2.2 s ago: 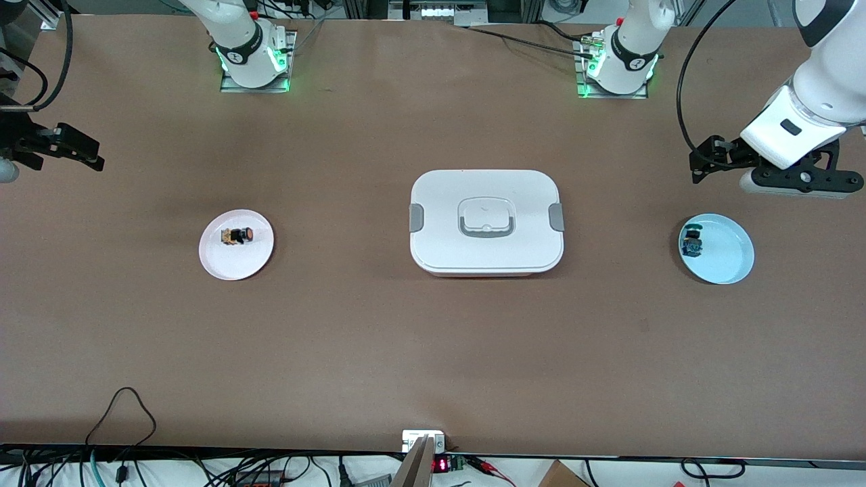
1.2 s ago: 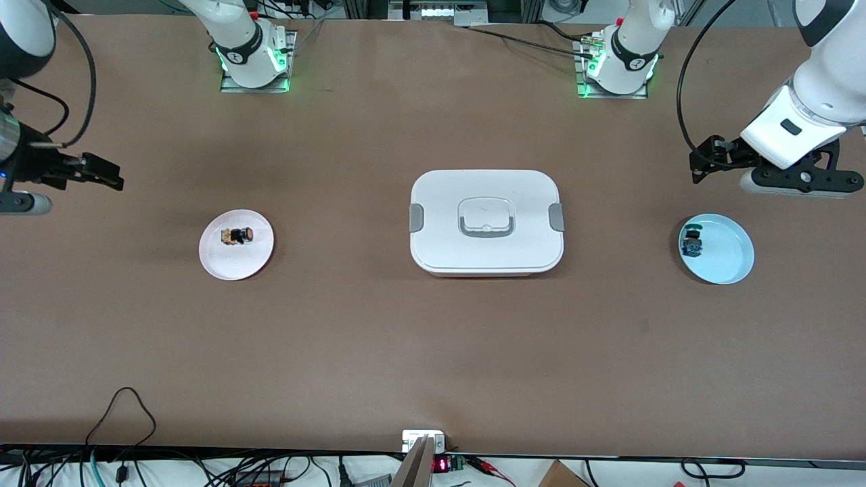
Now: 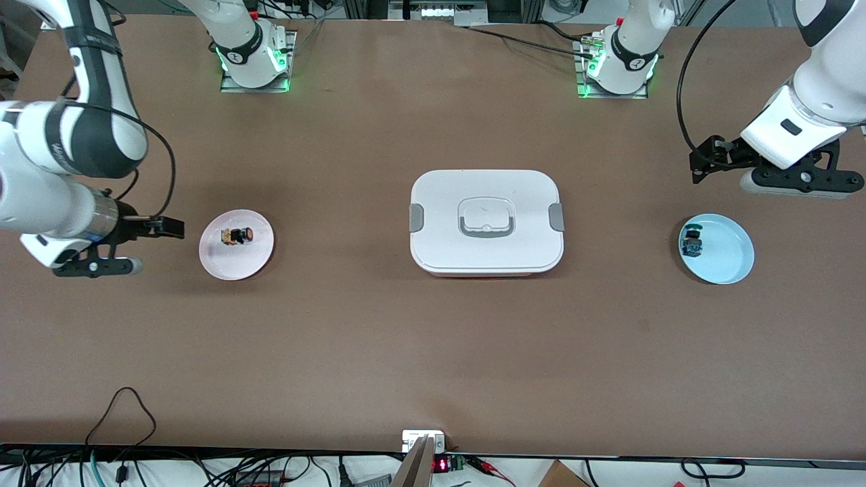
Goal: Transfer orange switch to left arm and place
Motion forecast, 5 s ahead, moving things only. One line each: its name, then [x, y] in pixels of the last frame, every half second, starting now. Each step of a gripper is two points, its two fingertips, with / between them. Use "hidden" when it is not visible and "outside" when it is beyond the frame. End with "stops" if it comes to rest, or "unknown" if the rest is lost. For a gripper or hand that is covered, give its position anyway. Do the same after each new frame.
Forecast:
orange and black switch: [237, 235] [237, 235] [237, 235] [237, 235] [237, 235] [237, 235] [235, 236] [223, 236] [199, 231] [225, 232] [252, 231]
robot's left gripper: [696, 179]/[752, 183] [696, 179]/[751, 183] [696, 179]/[751, 183] [696, 178]/[751, 182] [696, 178]/[751, 182] [701, 180]/[756, 183] [697, 179]/[752, 183] [698, 179]/[753, 183] [698, 179]/[753, 183] [697, 178]/[753, 182] [665, 163]/[713, 170]
robot's right gripper: [136, 235]/[180, 234] [171, 235]/[210, 234] [201, 236]/[237, 232] [208, 240]/[243, 232] [213, 240]/[247, 233] [218, 241]/[251, 233] [224, 240]/[248, 235] [212, 242]/[238, 238] [185, 241]/[216, 234] [218, 244]/[249, 230] [243, 246]/[266, 220]

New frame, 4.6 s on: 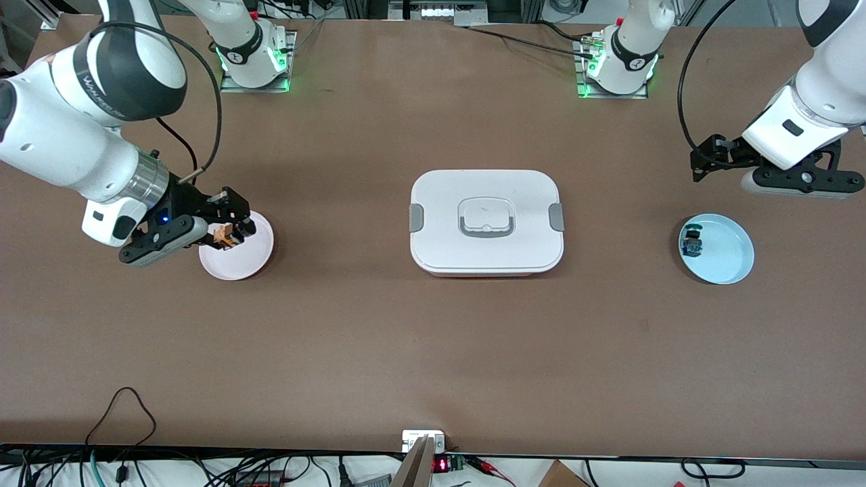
orange and black switch: [229, 233] [255, 231] [330, 212] [407, 170] [460, 156] [480, 155] [485, 154] [487, 153] [490, 153] [491, 151] [495, 148]
robot's left gripper: [696, 177]/[752, 181] [659, 160]/[706, 168] [612, 148]/[644, 159] [574, 164]/[587, 170] [522, 168]/[532, 172] [502, 171]/[509, 173] [485, 163]/[491, 165] [482, 164]/[485, 165] [483, 162]/[486, 163] stops
robot's right gripper: [220, 244]/[250, 229] [248, 245]/[271, 218] [326, 232]/[337, 194] [421, 184]/[422, 142] [465, 177]/[464, 135] [488, 178]/[487, 136] [494, 173]/[493, 131] [494, 175]/[493, 133] [495, 174]/[494, 132] [496, 172]/[495, 130] [494, 177]/[493, 124]

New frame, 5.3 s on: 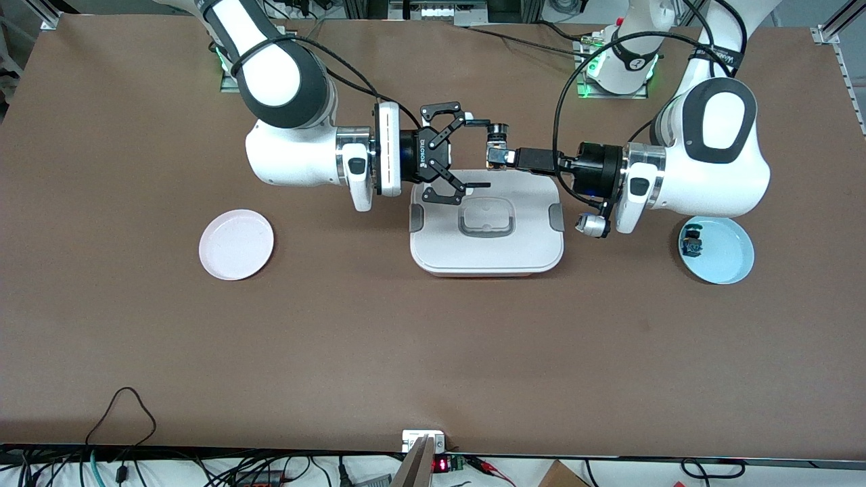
orange and black switch: [497, 146] [526, 158] [555, 170] [626, 206] [697, 243] hidden hidden hidden hidden [727, 261] [727, 261]
robot's left gripper: [490, 155]/[493, 158] [503, 161]/[510, 166] [546, 171]/[558, 181] [631, 202]/[643, 214] [700, 234]/[707, 249] [719, 256]/[721, 271] [724, 253]/[725, 274] [729, 243]/[732, 280] [717, 232]/[735, 268] [707, 213]/[740, 242] [701, 196]/[748, 207]
robot's right gripper: [491, 181]/[491, 124] [449, 210]/[450, 152] [380, 242]/[383, 188] [334, 237]/[343, 200] [278, 221]/[309, 211] [157, 213]/[207, 208] [82, 208]/[131, 212] [75, 205]/[124, 209] [79, 200]/[129, 203] [78, 197]/[128, 200] [68, 190]/[119, 193]

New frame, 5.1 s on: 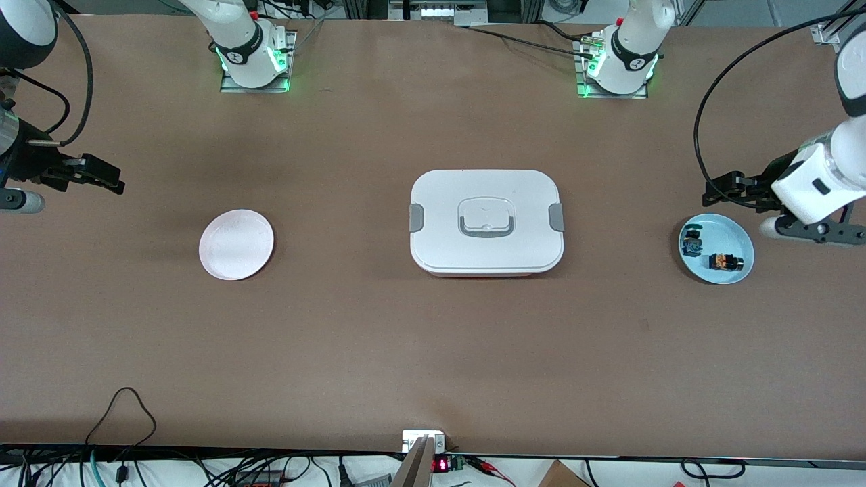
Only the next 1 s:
robot's left gripper: [706, 202]/[754, 208] [718, 194]/[769, 200] [718, 190]/[769, 196]

